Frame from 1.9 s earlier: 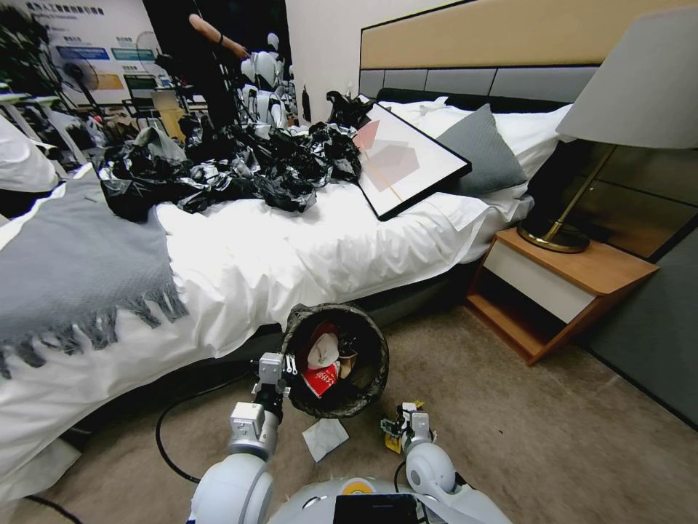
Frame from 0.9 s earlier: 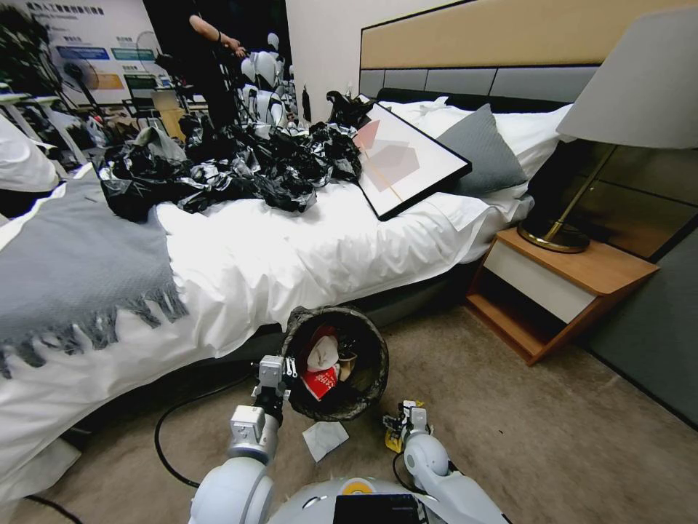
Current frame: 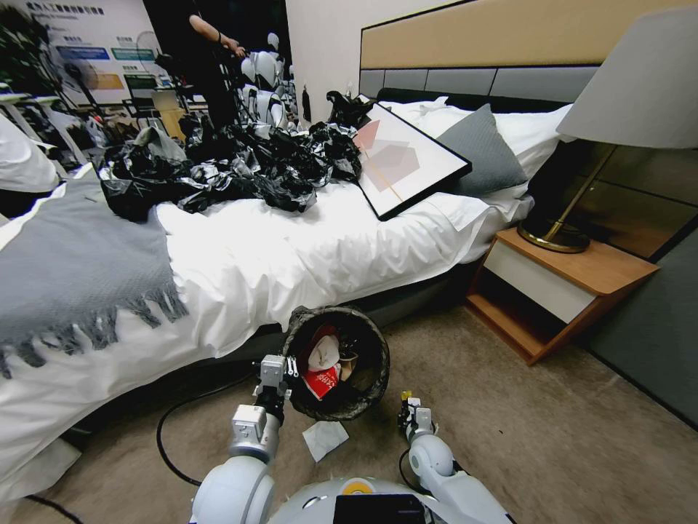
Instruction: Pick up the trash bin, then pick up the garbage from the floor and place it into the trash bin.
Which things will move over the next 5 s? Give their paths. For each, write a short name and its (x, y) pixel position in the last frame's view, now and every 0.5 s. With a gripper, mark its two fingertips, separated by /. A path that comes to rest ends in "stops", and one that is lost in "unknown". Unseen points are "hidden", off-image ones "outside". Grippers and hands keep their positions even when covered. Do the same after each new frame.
yellow snack wrapper: (407, 414) (415, 395) (409, 375) (380, 353) (352, 343) (344, 353) (344, 354) (349, 349) (339, 360) (336, 365) (337, 366)
robot's right gripper: (405, 408)/(403, 408) (409, 404)/(408, 404) (430, 327)/(430, 327) (398, 272)/(398, 272) (332, 341)/(331, 342) (326, 351)/(325, 352) (330, 349)/(329, 349) (341, 343)/(322, 356) (349, 341)/(316, 366) (359, 322)/(319, 350) (427, 291)/(377, 306)

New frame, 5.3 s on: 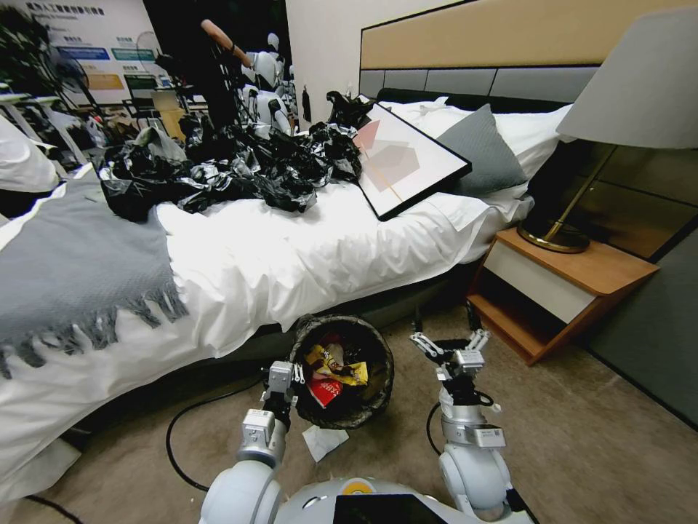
white paper tissue: (325, 438) (326, 438) (336, 437) (366, 435) (398, 442) (424, 454) (432, 458) stops
robot's right gripper: (467, 306)/(418, 308) (467, 313)/(420, 313) (467, 312)/(421, 312) (461, 310)/(415, 312) (460, 310)/(414, 312) (455, 312)/(410, 314) (454, 315)/(410, 319) (455, 316)/(411, 320) (454, 313)/(410, 317) (453, 312)/(410, 316) (450, 324)/(408, 327)

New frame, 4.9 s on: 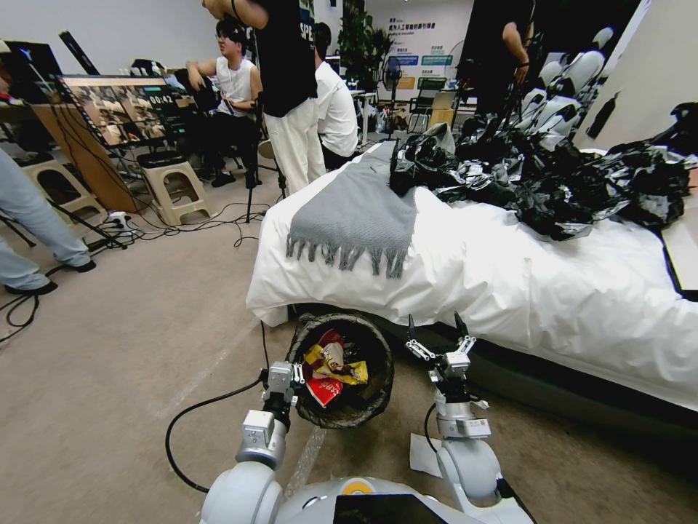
white paper tissue: (431, 456) (431, 456) (431, 456) (431, 456) (431, 456) (431, 456) (430, 456) (427, 454) (427, 453) (422, 448) (423, 443)
robot's right gripper: (452, 314)/(409, 318) (452, 370)/(415, 370) (458, 410)/(422, 412) (457, 436)/(424, 441) (456, 441)/(425, 448) (451, 437)/(422, 443) (444, 450)/(415, 456) (440, 453)/(413, 459) (438, 450)/(414, 456) (429, 444)/(417, 447) (423, 442)/(423, 442)

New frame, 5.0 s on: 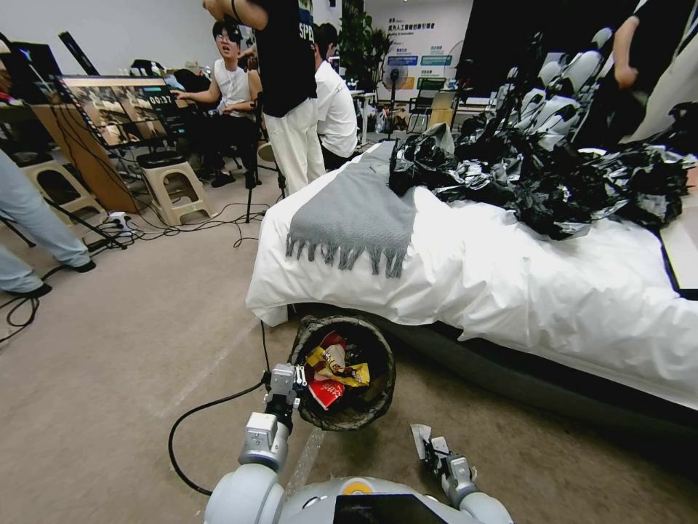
white paper tissue: (423, 443) (421, 428) (393, 344) (373, 327) (363, 341) (354, 356) (350, 366) (356, 368) stops
robot's right gripper: (423, 442)/(423, 442) (420, 422)/(420, 422) (391, 327)/(391, 328) (358, 333)/(358, 333) (342, 375)/(341, 375) (348, 367)/(348, 367) (358, 356)/(344, 370) (369, 351)/(340, 381) (370, 346)/(341, 376) (371, 345)/(341, 376) (377, 335)/(342, 368)

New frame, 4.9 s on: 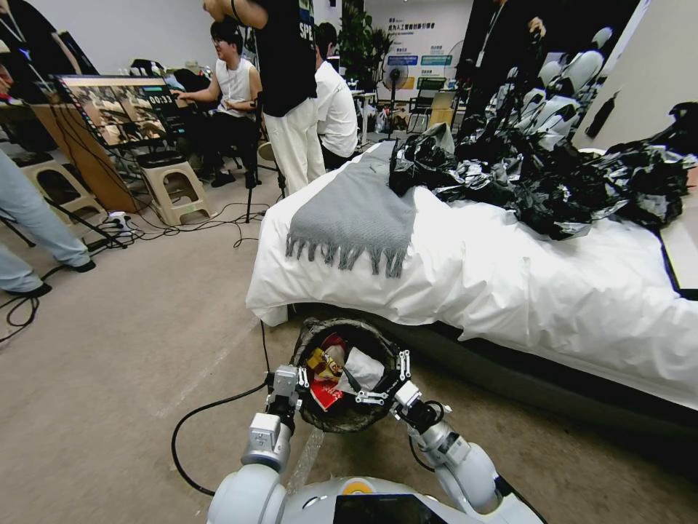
trash bin with black liner: (345, 374) (340, 374) (340, 374) (339, 374) (339, 373) (339, 373) (339, 372) (339, 372) (336, 371) (319, 379) (313, 393)
yellow snack wrapper: (335, 369) (330, 368) (330, 367) (330, 366) (329, 366) (329, 366) (329, 366) (329, 365) (324, 364) (306, 376) (302, 392)
white paper tissue: (361, 371) (356, 373) (356, 373) (356, 372) (356, 372) (356, 372) (356, 372) (355, 371) (351, 370) (331, 379) (326, 397)
robot's left gripper: (303, 351)/(303, 351) (299, 352)/(299, 352) (298, 351)/(299, 351) (298, 350)/(298, 350) (297, 350)/(297, 350) (297, 350)/(297, 350) (297, 350)/(297, 350) (297, 350)/(297, 350) (295, 349)/(296, 349) (274, 364)/(274, 364) (274, 380)/(274, 380)
robot's right gripper: (376, 338)/(343, 370) (408, 316)/(366, 343) (444, 317)/(401, 331) (443, 316)/(401, 329) (443, 317)/(401, 328) (441, 318)/(399, 330) stops

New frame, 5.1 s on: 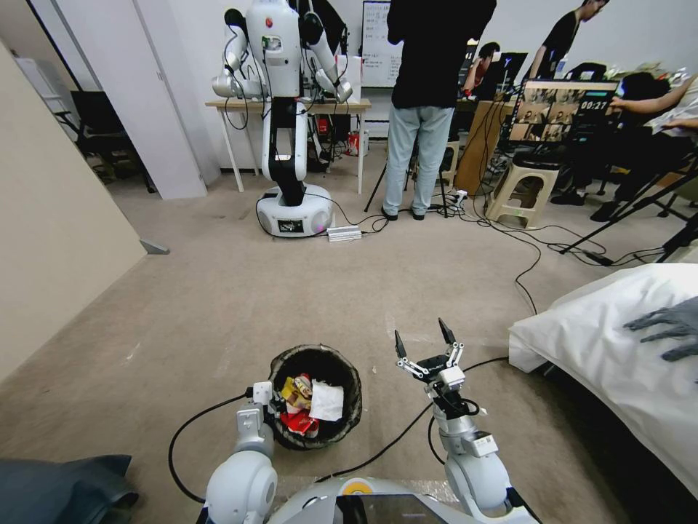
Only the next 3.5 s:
yellow snack wrapper: (302, 395) (302, 396) (307, 392) (304, 378) (313, 385) stops
white paper tissue: (326, 401) (325, 403) (325, 412) (321, 376) (315, 374) stops
robot's left gripper: (275, 384)/(275, 384) (278, 393)/(278, 393) (273, 394)/(291, 390) (270, 377)/(298, 371) (269, 368)/(299, 363) (264, 345)/(297, 344) (267, 340)/(309, 345) (264, 338)/(307, 344)
robot's right gripper: (437, 320)/(395, 333) (436, 319)/(395, 332) (435, 321)/(394, 334) (433, 323)/(392, 336) (430, 324)/(389, 338) (440, 325)/(398, 333) (451, 330)/(407, 334) (450, 330)/(406, 334)

